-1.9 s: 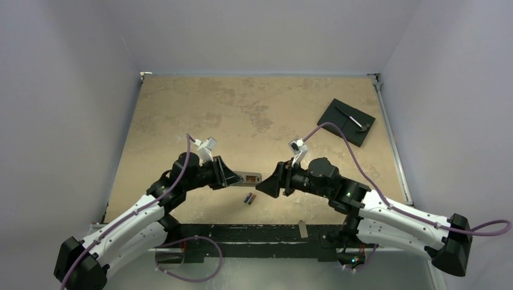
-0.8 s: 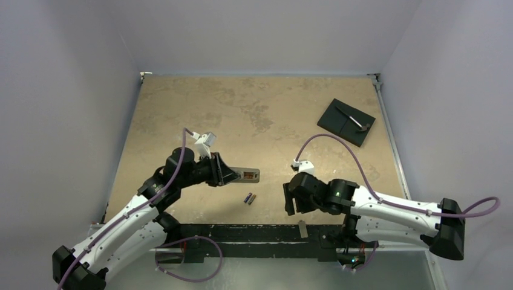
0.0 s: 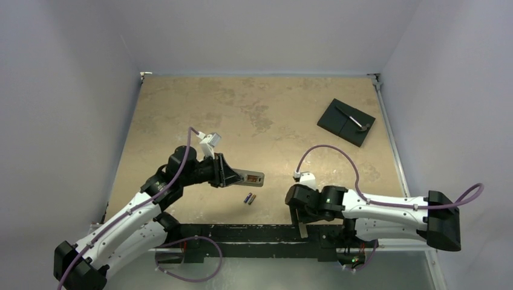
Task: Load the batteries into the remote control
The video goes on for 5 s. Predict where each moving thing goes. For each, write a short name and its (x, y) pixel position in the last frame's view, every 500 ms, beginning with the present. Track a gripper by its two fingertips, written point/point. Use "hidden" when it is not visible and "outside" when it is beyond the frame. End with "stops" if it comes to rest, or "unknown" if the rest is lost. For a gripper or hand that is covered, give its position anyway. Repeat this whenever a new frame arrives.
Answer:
grey remote control: (245, 178) (246, 179) (247, 179) (247, 179) (245, 179) (244, 181) (245, 183) (242, 182) (231, 180) (217, 178) (211, 178)
grey battery cover: (303, 229) (303, 229) (303, 229) (301, 228) (298, 211) (298, 188) (300, 171) stops
robot's left gripper: (241, 178)/(243, 178) (242, 178)/(244, 179) (242, 178)/(244, 179) (242, 178)/(244, 179) (241, 179)/(243, 180) (240, 183)/(242, 183) (241, 183)/(243, 183) (240, 182)/(242, 182) (229, 180)/(232, 180) (217, 179)/(220, 178) (211, 179)/(214, 178)
robot's right gripper: (292, 220)/(307, 217) (292, 225)/(305, 222) (294, 225)/(304, 223) (296, 223)/(302, 222) (291, 208)/(297, 207) (295, 182)/(301, 181) (296, 165)/(301, 165) (290, 162)/(304, 160) (277, 166)/(291, 162) (259, 190)/(272, 183) (248, 198)/(262, 192)

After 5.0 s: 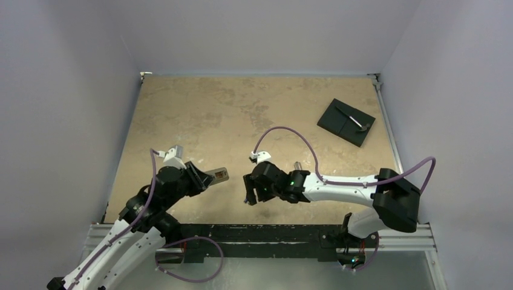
grey remote control: (210, 178) (208, 176) (208, 174) (208, 173) (208, 173) (209, 174) (212, 176) (219, 181) (231, 188) (242, 192) (248, 191)
purple battery: (248, 197) hidden hidden hidden hidden hidden hidden hidden hidden hidden (278, 185)
robot's left gripper: (211, 179)/(214, 178) (209, 177)/(212, 176) (208, 176)/(211, 175) (208, 175)/(210, 174) (208, 175)/(211, 175) (208, 176)/(211, 175) (212, 177)/(215, 176) (219, 181)/(222, 180) (230, 189)/(233, 189) (239, 193)/(241, 192) (243, 193)/(244, 191)
robot's right gripper: (247, 198)/(262, 192) (242, 198)/(259, 196) (239, 199)/(256, 199) (243, 200)/(259, 202) (242, 198)/(256, 201) (243, 198)/(256, 199) (248, 197)/(257, 198) (257, 193)/(261, 193) (273, 185)/(274, 185) (276, 183)/(279, 182) (279, 177)/(288, 176)

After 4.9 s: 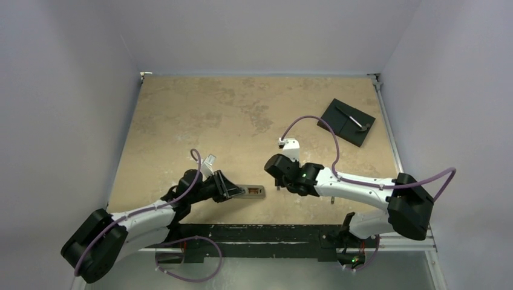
robot's left gripper: (242, 192)/(244, 191) (245, 193)/(248, 191) (240, 194)/(250, 189) (233, 191)/(245, 187) (227, 193)/(240, 189) stops
robot's right gripper: (278, 176)/(286, 176) (287, 185)/(300, 184) (290, 186)/(304, 186) (283, 188)/(297, 188) (275, 184)/(288, 183) (276, 185)/(285, 184) (278, 184)/(279, 184) (279, 181)/(279, 181) (275, 176)/(275, 176) (266, 176)/(267, 176) (262, 182)/(262, 182)

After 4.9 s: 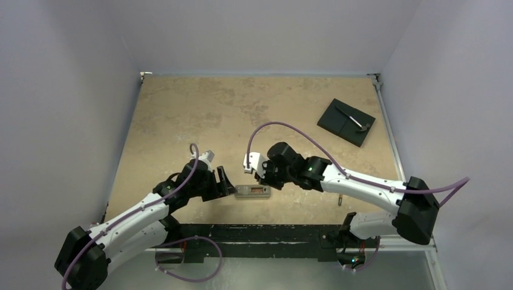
robot's right gripper: (262, 181)/(262, 181) (260, 189)/(260, 188) (259, 189)/(259, 188) (258, 190)/(258, 188) (259, 191)/(259, 189) (259, 193)/(259, 190) (259, 194)/(259, 189) (258, 194)/(258, 188) (257, 184)/(258, 179) (257, 178)/(260, 176) (262, 187)/(265, 186)

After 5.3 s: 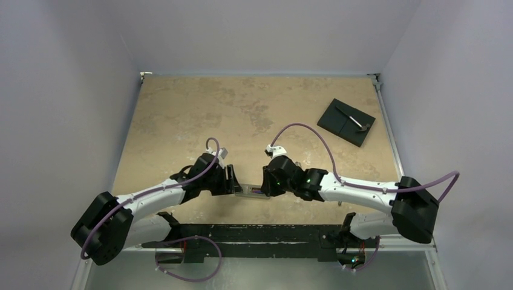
robot's right gripper: (261, 189)/(265, 188) (262, 192)/(265, 191) (262, 192)/(265, 191) (262, 192)/(264, 192) (261, 191)/(262, 191) (261, 194)/(261, 194) (259, 200)/(259, 200) (257, 195)/(259, 194) (254, 197)/(258, 194) stops

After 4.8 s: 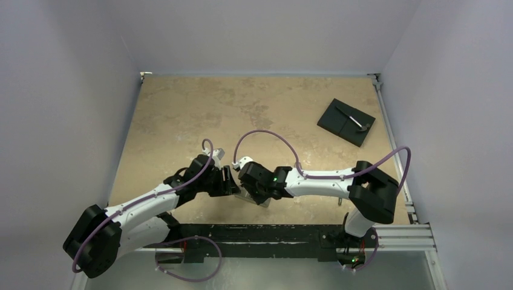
robot's left gripper: (231, 192)/(240, 191) (231, 192)/(240, 191) (231, 192)/(240, 191) (231, 193)/(240, 193) (232, 201)/(240, 199) (238, 200)/(246, 198) (243, 196)/(251, 194) (248, 189)/(256, 187) (257, 186)/(265, 185) (249, 186)/(258, 185) (240, 192)/(250, 193)
robot's right gripper: (254, 198)/(256, 196) (253, 199)/(254, 199) (252, 201)/(254, 198) (254, 194)/(262, 189) (267, 181)/(268, 181) (269, 186)/(269, 186) (267, 193)/(267, 193) (265, 205)/(265, 205) (266, 203)/(266, 202) (265, 201)/(269, 198) (267, 201)/(270, 199)

